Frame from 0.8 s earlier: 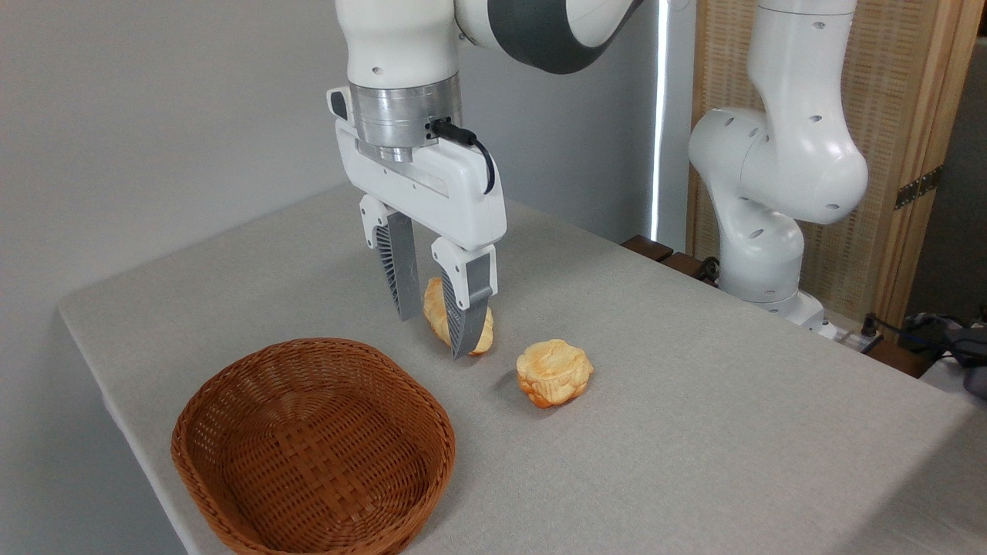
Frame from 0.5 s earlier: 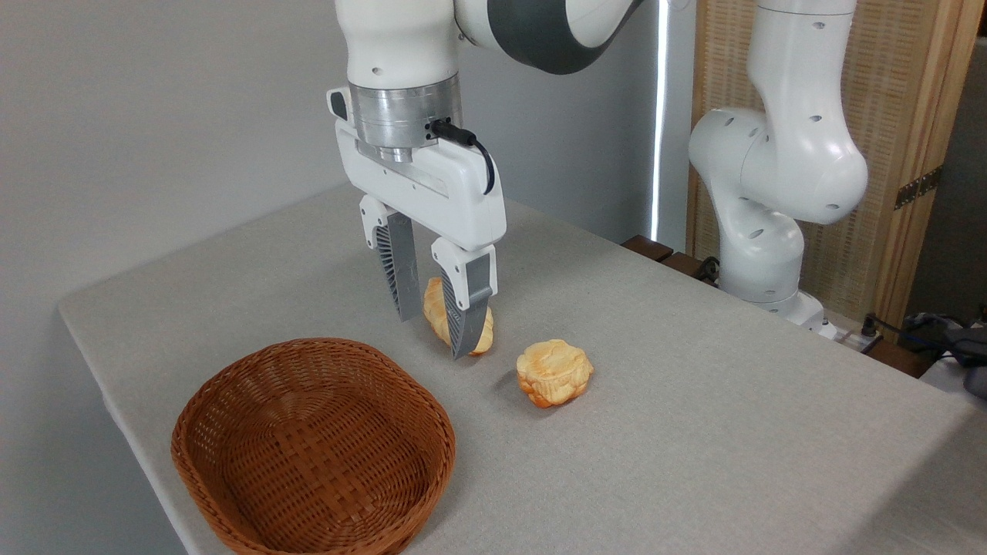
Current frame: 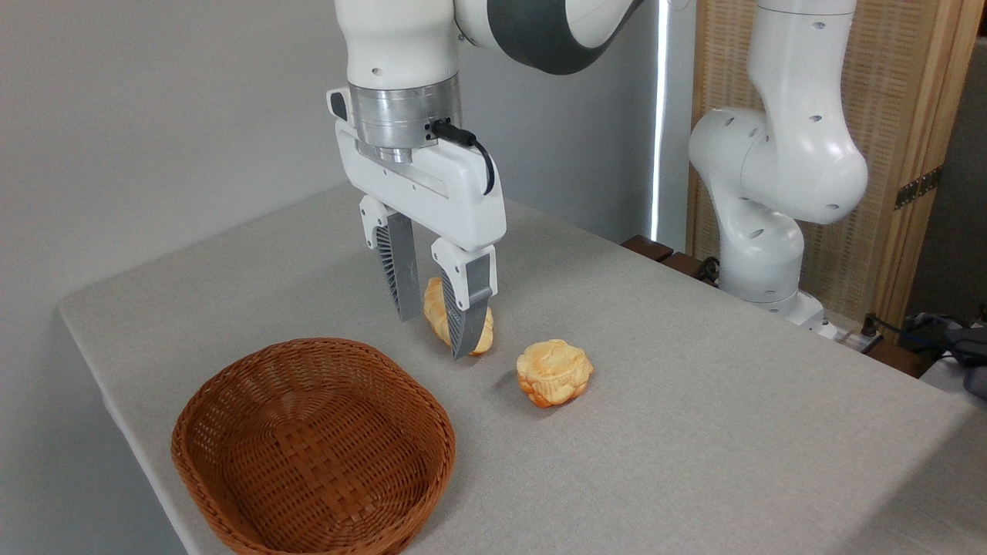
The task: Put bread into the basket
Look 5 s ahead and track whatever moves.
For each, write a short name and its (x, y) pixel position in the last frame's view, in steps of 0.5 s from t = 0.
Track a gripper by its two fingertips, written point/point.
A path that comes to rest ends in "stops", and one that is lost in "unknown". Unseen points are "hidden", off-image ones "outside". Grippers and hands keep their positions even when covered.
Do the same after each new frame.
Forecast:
white robot gripper with grey fingers: (410, 318)/(463, 356) (410, 319)/(463, 358) (412, 319)/(464, 358) (413, 319)/(466, 358) (412, 312)/(466, 344) (414, 308)/(479, 321) (416, 313)/(487, 313) (418, 321)/(490, 319) (424, 330)/(495, 327) (431, 335)/(496, 333) (437, 336)/(490, 332)

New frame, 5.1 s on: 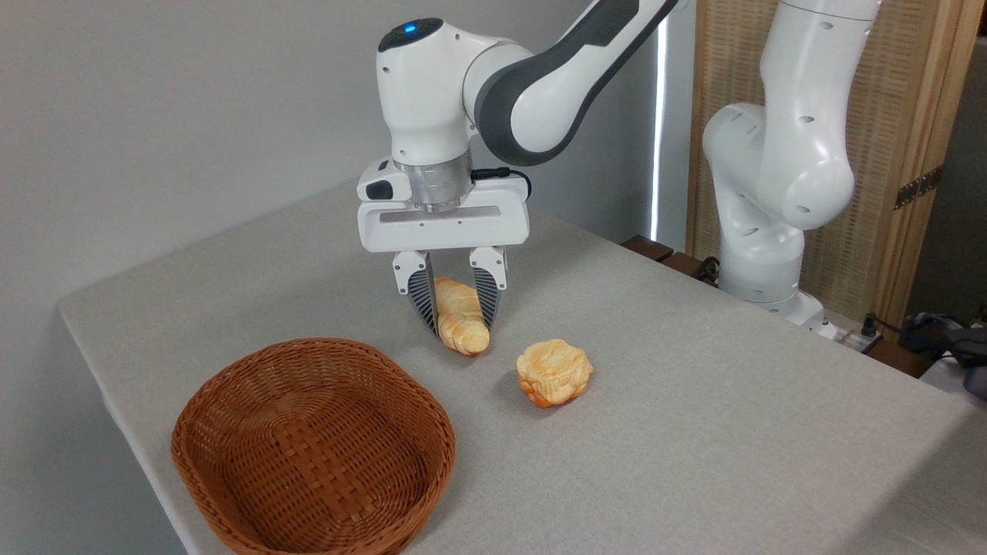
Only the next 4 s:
long golden croissant: (458, 316) (392, 284) (313, 291) (281, 382) (293, 435) stops
white robot gripper with grey fingers: (438, 336)/(489, 331) (371, 296)/(421, 297) (290, 298)/(349, 302) (254, 396)/(321, 398) (224, 424)/(313, 435) (251, 384)/(336, 400) (359, 318)/(418, 344) (393, 301)/(443, 341) (396, 307)/(449, 347)

